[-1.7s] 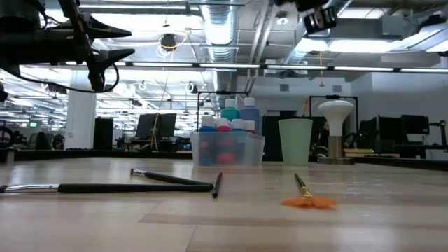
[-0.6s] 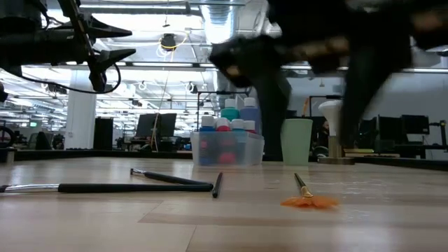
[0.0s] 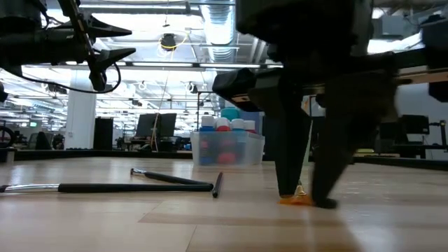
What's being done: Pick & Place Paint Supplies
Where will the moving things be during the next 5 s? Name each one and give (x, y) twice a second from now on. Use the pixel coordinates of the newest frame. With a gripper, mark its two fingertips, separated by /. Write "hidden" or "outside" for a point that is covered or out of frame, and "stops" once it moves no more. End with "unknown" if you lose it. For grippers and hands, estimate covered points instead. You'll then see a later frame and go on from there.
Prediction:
orange fan brush: (304, 192) (272, 113) (240, 34) (274, 32) (283, 76) (295, 102) (286, 127) stops
thin black paintbrush: (218, 184) (218, 184) (218, 184) (218, 184) (218, 184) (218, 184) (218, 184) (218, 184) (218, 184) (218, 184) (241, 182)
robot's left gripper: (136, 51)/(133, 36) (136, 51)/(133, 36) (136, 49)/(133, 34) (136, 48)/(133, 32) (136, 47)/(133, 32) (136, 46)/(133, 31) (136, 46)/(133, 30) (136, 45)/(133, 30) (136, 45)/(133, 29) (135, 39)/(131, 23) (134, 34)/(129, 18)
robot's right gripper: (293, 202)/(272, 196) (272, 180)/(272, 180) outside outside (274, 41)/(274, 41) (281, 67)/(281, 67) (272, 42)/(276, 50) (256, 36)/(266, 50) (231, 111)/(247, 116) (206, 146)/(233, 150) (216, 180)/(234, 181)

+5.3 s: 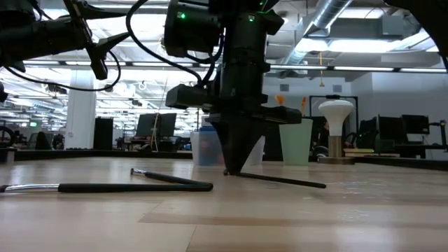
thin black paintbrush: (275, 179) (253, 162) (209, 180) (190, 181) (192, 181) (193, 180) (202, 176) (200, 146) (207, 100) (245, 70) (290, 55)
robot's right gripper: (234, 183)/(235, 183) (215, 135)/(215, 135) (212, 79)/(212, 79) (162, 111)/(173, 113) (141, 148)/(163, 150) (158, 187)/(173, 187) (171, 171)/(171, 171) (178, 105)/(178, 105) (204, 61)/(204, 61) (255, 21)/(255, 21) (292, 17)/(292, 17)

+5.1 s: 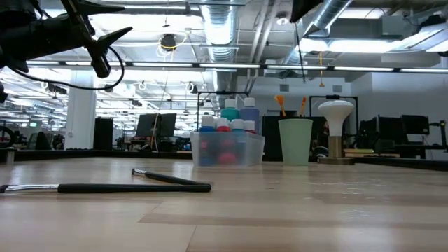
thin black paintbrush: (300, 52) (304, 90) (299, 117) (294, 130) stops
small black brush with silver ferrule: (171, 178) (171, 178) (171, 178) (171, 178) (171, 178) (171, 178) (171, 178) (171, 178) (183, 160) (212, 73) (276, 13)
robot's right gripper: (293, 20)/(293, 20) (293, 58)/(293, 58) (292, 87)/(292, 87) (261, 44)/(271, 56) (199, 2)/(210, 27) (140, 74)/(160, 87) (122, 126)/(146, 132) (124, 172)/(149, 172) (146, 176)/(147, 176) (172, 56)/(172, 56) outside

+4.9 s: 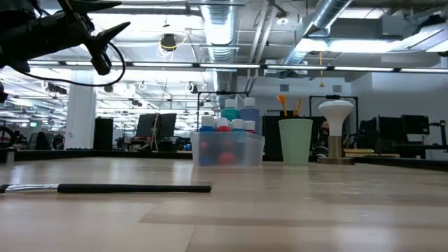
small black brush with silver ferrule: (274, 5) (284, 47) (294, 88) (295, 123) (293, 134) stops
large black brush with silver ferrule: (104, 188) (104, 188) (104, 188) (104, 188) (104, 188) (104, 188) (104, 188) (104, 188) (104, 188) (104, 188) (117, 187)
robot's right gripper: outside (302, 35)/(302, 35) (298, 61)/(298, 61) (288, 83)/(289, 83) (271, 41)/(281, 45) outside outside outside/(13, 65) outside/(33, 147) outside (12, 204)/(15, 203)

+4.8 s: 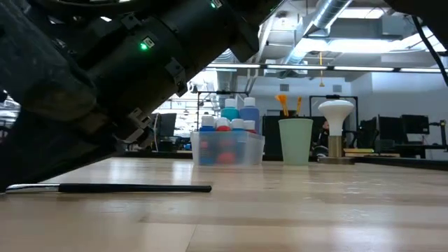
large black brush with silver ferrule: (104, 188) (136, 184) hidden hidden hidden (295, 83) (288, 101) (285, 117) (288, 128) (290, 138) (290, 138)
robot's left gripper: (130, 21)/(122, 4) (130, 20)/(122, 3) (130, 19)/(121, 2) (130, 19)/(121, 1) (134, 27)/(128, 11) (134, 29)/(129, 13) (134, 29)/(129, 14) (134, 29)/(129, 14) (134, 29)/(129, 13) (134, 28)/(129, 12) (134, 31)/(130, 16)
robot's right gripper: outside/(19, 194) (38, 170)/(39, 170) outside outside (274, 36)/(274, 36) (283, 58)/(283, 58) (271, 69)/(271, 69) (265, 80)/(265, 80) (265, 64)/(270, 67) outside (360, 18)/(360, 18)

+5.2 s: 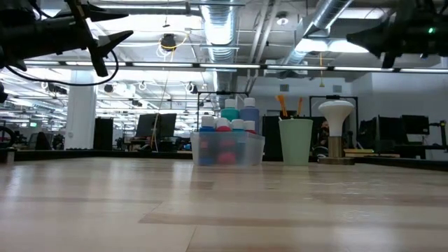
robot's left gripper: (134, 32)/(130, 17) (138, 39)/(135, 24) (124, 9)/(122, 2) (117, 11)/(117, 10) (121, 61)/(121, 61) (118, 59)/(118, 59) (114, 53)/(114, 53) (114, 52)/(114, 52) (116, 44)/(116, 44) stops
robot's right gripper: (348, 37)/(348, 37) (340, 72)/(340, 72) (340, 77)/(340, 77) stops

